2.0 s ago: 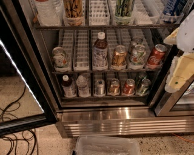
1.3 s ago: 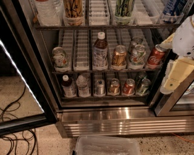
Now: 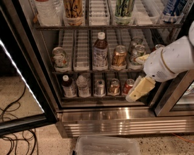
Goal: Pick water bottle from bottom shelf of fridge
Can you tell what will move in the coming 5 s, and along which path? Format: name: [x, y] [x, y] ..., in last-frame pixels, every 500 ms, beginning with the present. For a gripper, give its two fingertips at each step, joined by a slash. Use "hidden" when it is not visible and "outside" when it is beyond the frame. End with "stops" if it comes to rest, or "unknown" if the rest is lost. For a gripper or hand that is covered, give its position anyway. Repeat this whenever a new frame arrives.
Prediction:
robot gripper: [128, 100]/[136, 60] [121, 95]/[131, 57] [112, 100]/[124, 63] [97, 111]/[112, 75] [89, 117]/[107, 83] [86, 118]/[107, 86] [84, 117]/[106, 87] [79, 122]/[106, 98] [79, 121]/[107, 100] [80, 117]/[109, 99] [82, 110]/[112, 96]

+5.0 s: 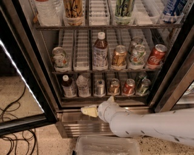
robot gripper: [82, 110]/[112, 96] [81, 104]/[112, 93] [77, 100]/[109, 89] [72, 97]/[104, 85] [67, 94]/[99, 81] [62, 94]/[94, 80] [61, 95]/[94, 81] [62, 96]/[92, 84] [65, 94]/[89, 84] [68, 92]/[87, 85] [70, 90]/[86, 86]

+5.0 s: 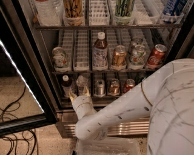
robot gripper: [70, 90]/[86, 86] [70, 89]/[85, 85] [69, 89]/[85, 84] [71, 88]/[85, 84] [72, 88]/[86, 84] [72, 88]/[87, 84] [71, 89]/[89, 84] [72, 88]/[90, 83] [73, 86]/[90, 82] [74, 85]/[90, 81] [73, 83]/[89, 79]

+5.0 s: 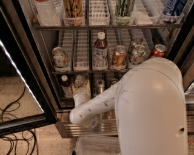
clear water bottle: [82, 85] [82, 85] [82, 85] [82, 84] [82, 85] [82, 86] [83, 84] [92, 77] [95, 76] [95, 79] [95, 82]
clear water bottle: [85, 79] [85, 79] [85, 79] [85, 79] [85, 79] [85, 81] [85, 82] [83, 87] [83, 89] stops
robot gripper: [73, 83]/[89, 79] [74, 83]/[87, 80] [74, 83]/[88, 80] [74, 82]/[88, 79] [74, 82]/[88, 79] [74, 83]/[88, 81] [75, 81]/[89, 79] [83, 74]/[99, 71] [86, 73]/[102, 70] [87, 76]/[102, 72] [87, 78]/[103, 74]

